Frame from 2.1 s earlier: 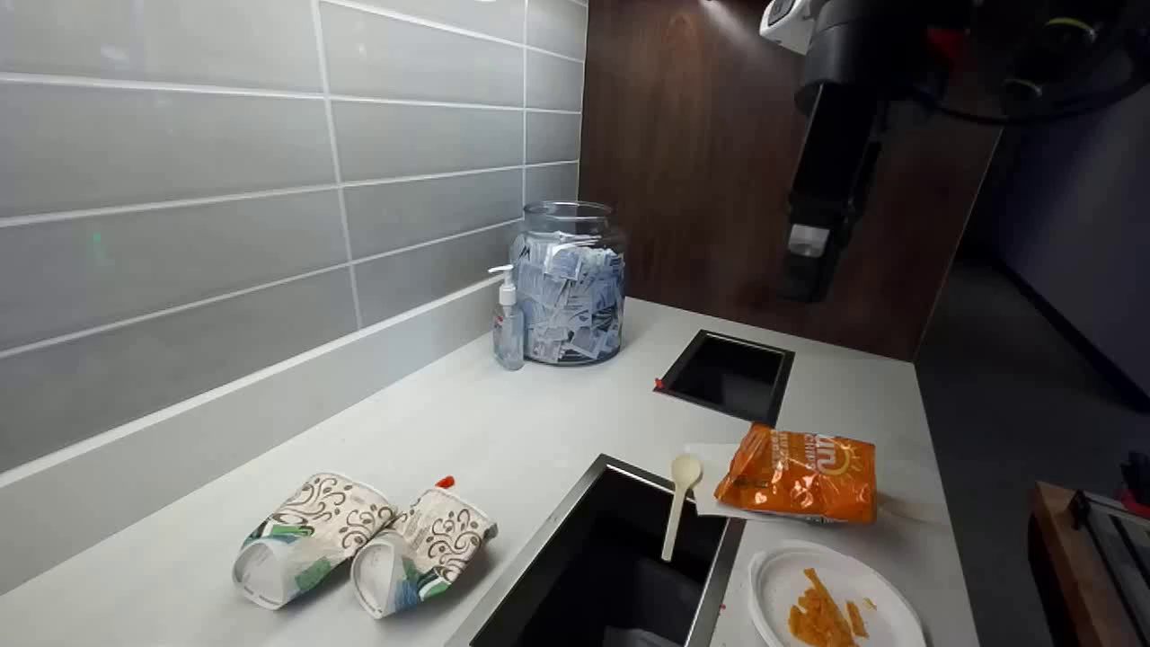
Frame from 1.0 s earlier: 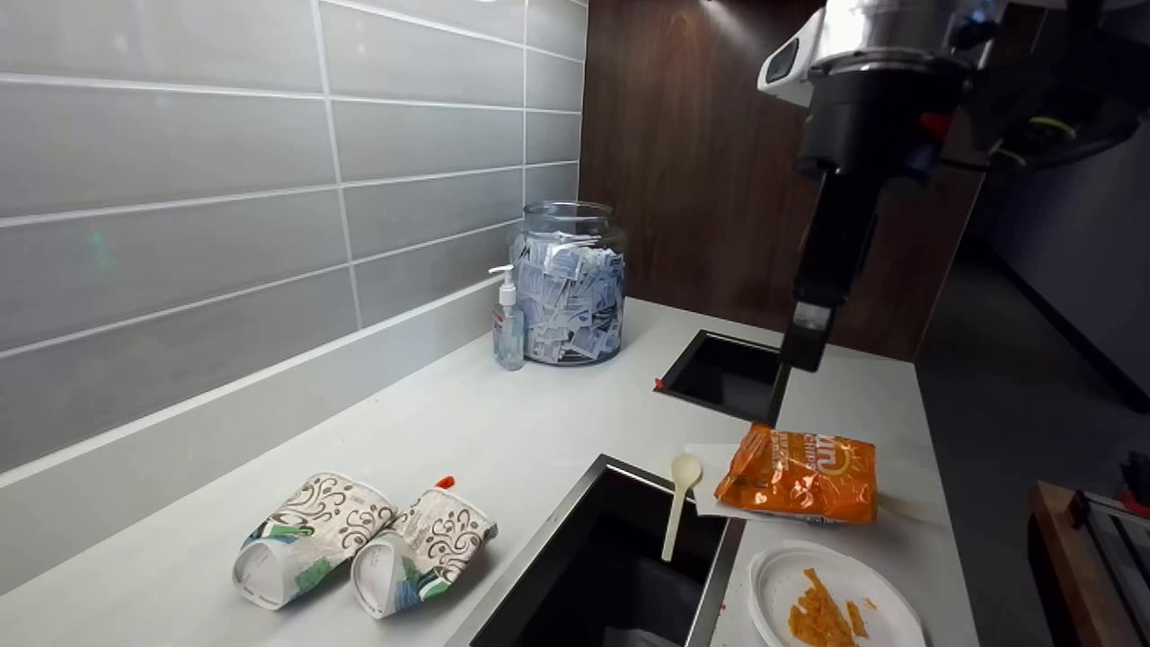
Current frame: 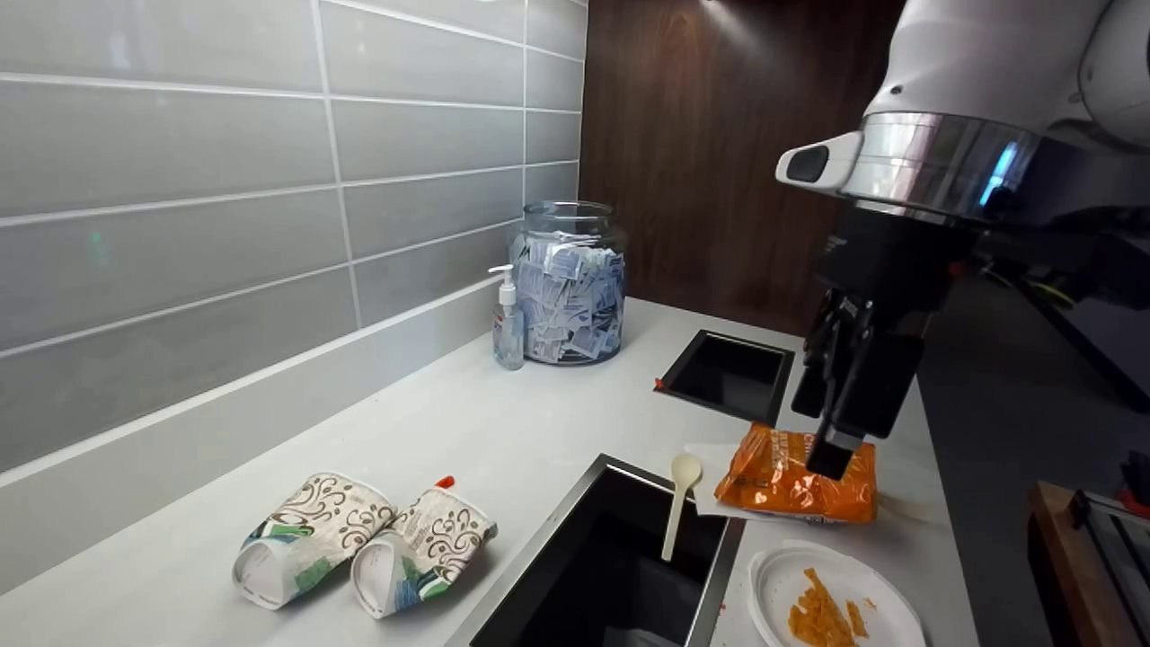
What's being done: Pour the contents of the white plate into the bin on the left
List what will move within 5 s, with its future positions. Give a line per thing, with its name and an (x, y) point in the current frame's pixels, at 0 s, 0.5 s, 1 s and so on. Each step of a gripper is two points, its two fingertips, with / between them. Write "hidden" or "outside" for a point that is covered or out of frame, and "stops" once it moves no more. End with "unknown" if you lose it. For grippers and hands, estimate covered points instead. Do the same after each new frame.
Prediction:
gripper: (802, 415)/(820, 471) (816, 449)/(821, 518) (824, 499)/(809, 585) (798, 533)/(770, 616) (796, 532)/(767, 614) (808, 549)/(782, 642) (817, 574)/outside (811, 587)/outside (802, 591)/outside (794, 603)/outside (786, 613)/outside

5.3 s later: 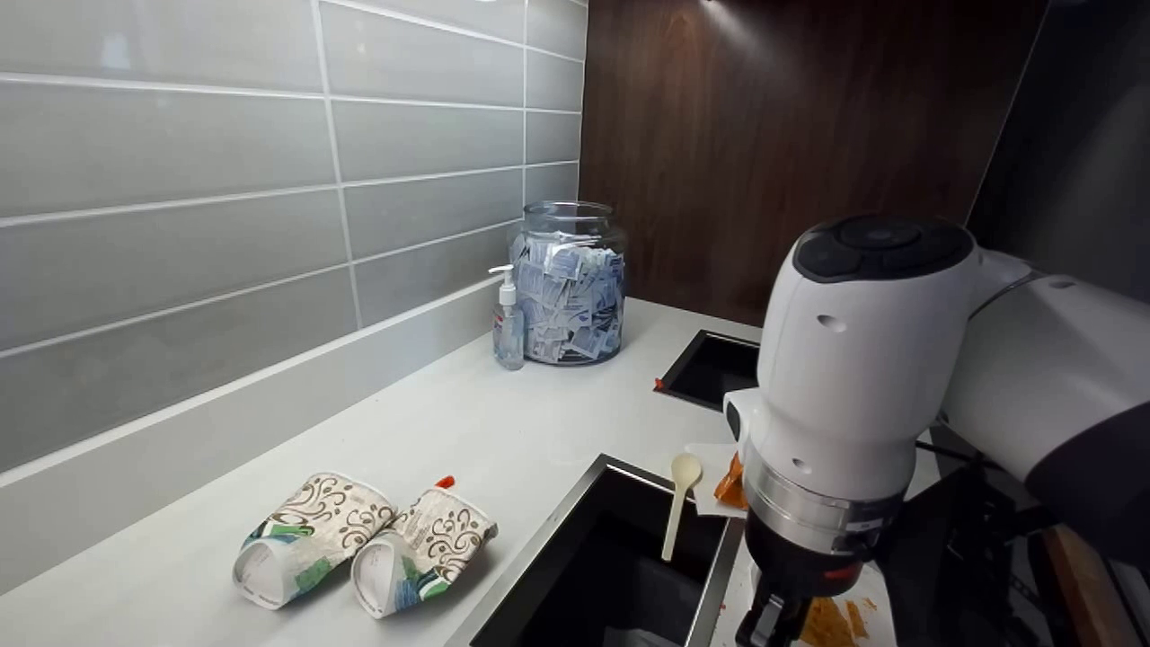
white paper plate: (816, 607) (805, 598) (798, 591) (795, 591) (783, 591) (776, 587) (777, 578) (761, 560) (716, 522) (680, 495) (662, 490)
orange chip pieces: (819, 615) (811, 608) (805, 604) (803, 603) (790, 602) (782, 596) (782, 585) (765, 566) (719, 528) (684, 502) (673, 497)
gripper: (783, 617)/outside (778, 625)/outside (769, 629)/(768, 633) (769, 629)/(767, 632) (760, 625)/(759, 628) (755, 619)/(753, 622) (763, 603)/(762, 607) (748, 585)/(746, 588) (703, 537)/(701, 540) (653, 510)/(651, 513) (637, 508)/(635, 511)

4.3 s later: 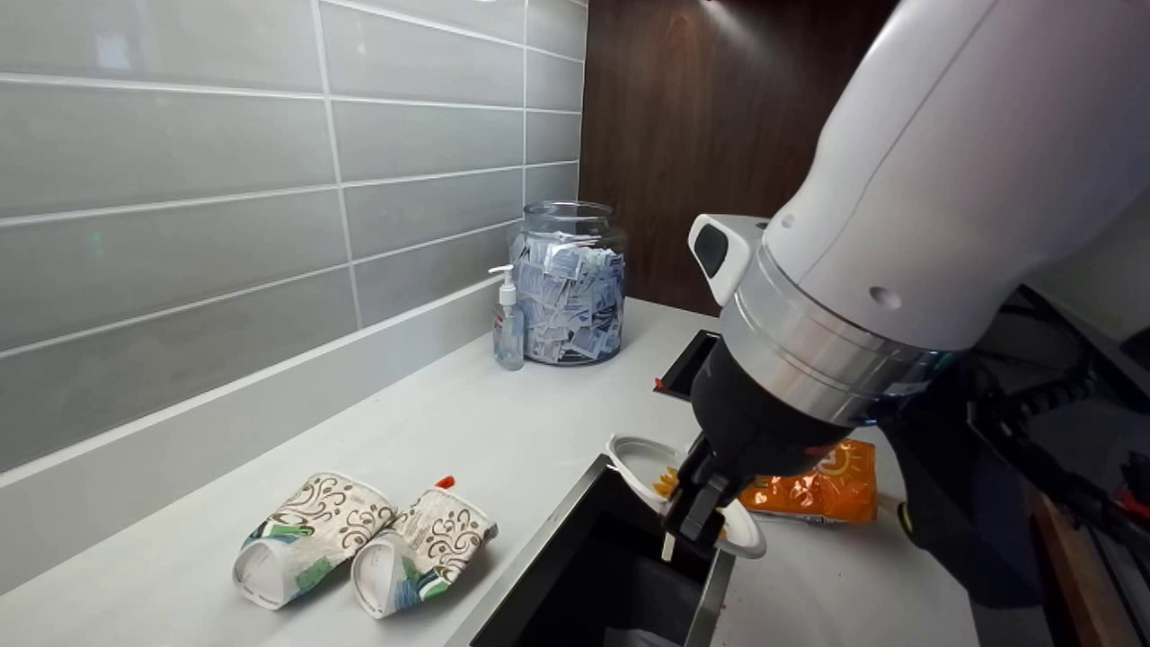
white paper plate: (686, 496) (668, 492) (650, 487) (630, 490) (609, 493) (587, 500) (574, 499) (565, 480) (560, 462) (577, 458) (587, 446)
orange chip pieces: (688, 503) (676, 499) (665, 494) (644, 499) (623, 503) (599, 510) (585, 508) (576, 489) (570, 471) (587, 479) (600, 525)
gripper: (670, 516)/(669, 519) (637, 508)/(635, 511) (635, 507)/(633, 510) (611, 501)/(610, 504) (588, 502)/(586, 505) (574, 514)/(573, 517) (564, 510)/(562, 513) (554, 489)/(552, 491) (559, 458)/(558, 459) (584, 456)/(583, 457) (603, 438)/(602, 438)

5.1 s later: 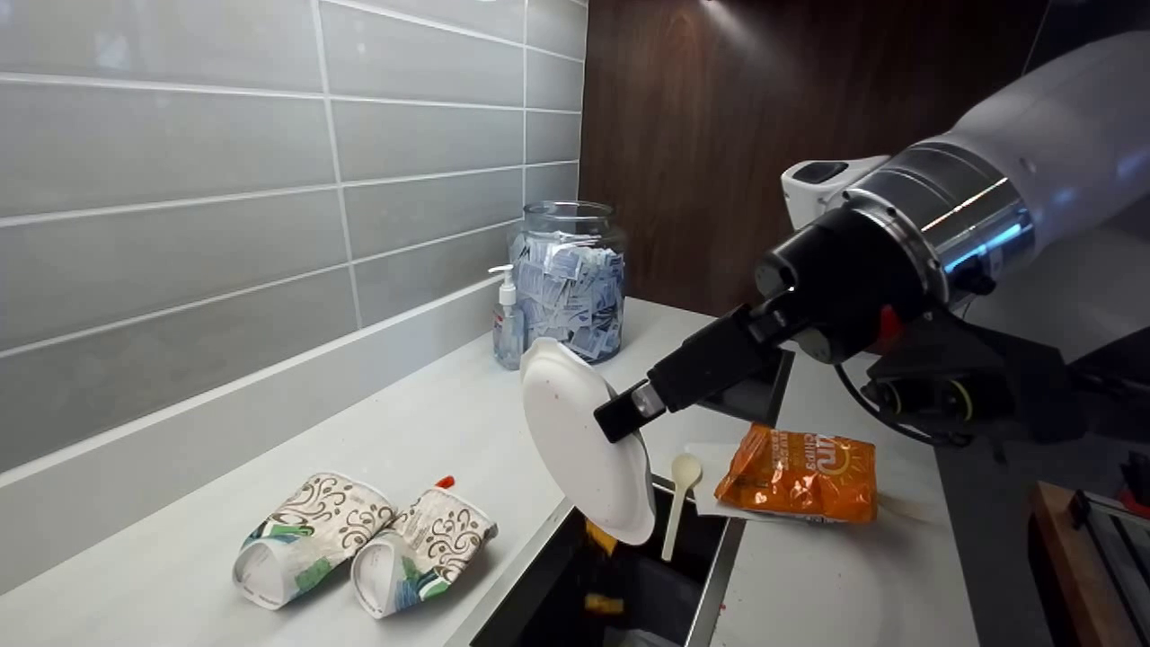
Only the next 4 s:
white paper plate: (589, 440) (592, 438) (611, 464) (695, 500) (779, 536) (803, 573) (817, 610) stops
gripper: (604, 433)/(603, 433) (606, 428)/(606, 429) (618, 460)/(618, 461) (676, 506)/(674, 509) (767, 552)/(766, 555) (791, 570)/(790, 573) (810, 604)/(807, 612) (819, 578)/(793, 636) (812, 515)/(777, 589)

